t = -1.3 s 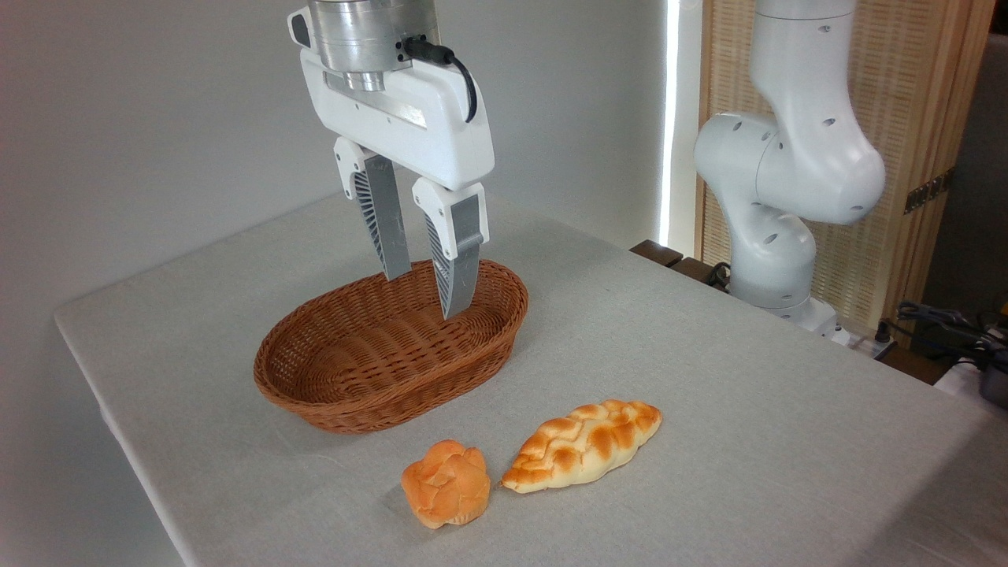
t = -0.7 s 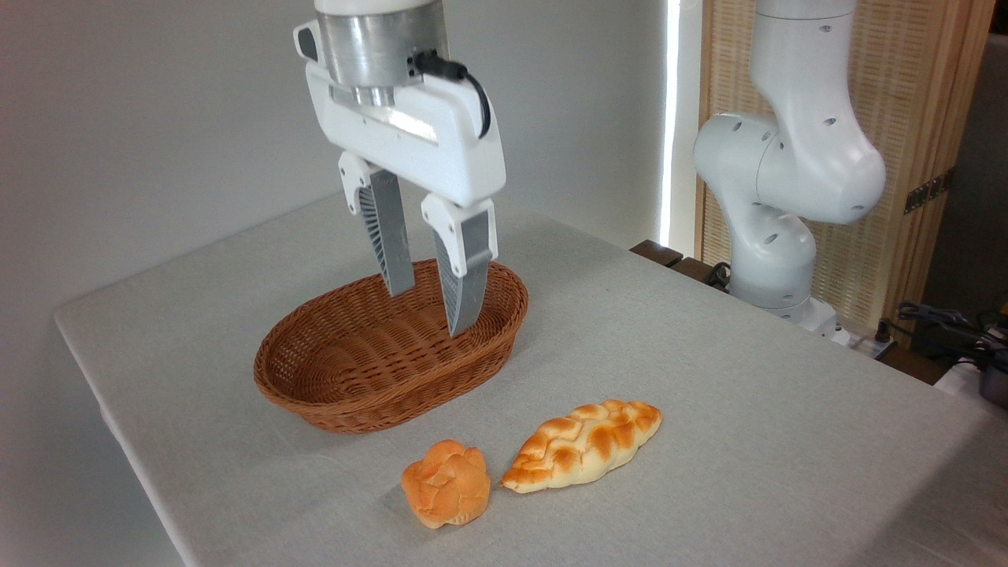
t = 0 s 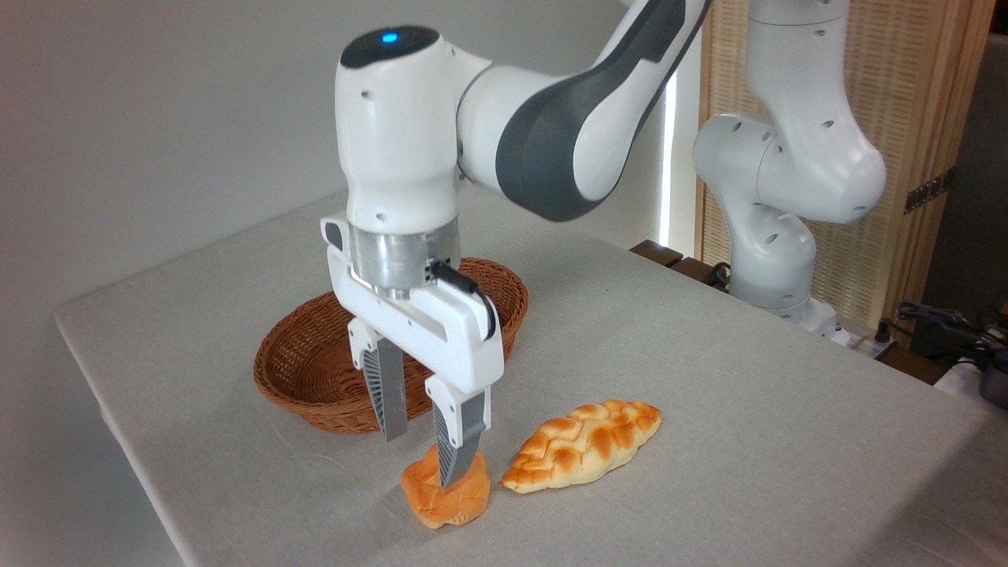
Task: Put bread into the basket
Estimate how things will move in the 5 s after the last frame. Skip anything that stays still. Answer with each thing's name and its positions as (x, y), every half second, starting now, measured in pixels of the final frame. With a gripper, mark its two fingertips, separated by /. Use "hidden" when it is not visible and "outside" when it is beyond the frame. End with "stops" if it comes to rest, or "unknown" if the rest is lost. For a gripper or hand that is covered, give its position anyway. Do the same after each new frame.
round orange bread roll: (446, 484) (449, 482) (452, 484) (437, 485) (399, 421) (357, 341) (337, 352) (341, 360) (348, 369) stops
robot gripper: (395, 436)/(452, 484) (424, 461)/(476, 512) (435, 468)/(477, 510) (422, 467)/(461, 504) (385, 403)/(422, 435) (342, 324)/(379, 351) (322, 340)/(360, 369) (317, 339)/(358, 370) (323, 325)/(369, 359) (352, 299)/(403, 334) (380, 273)/(436, 309)

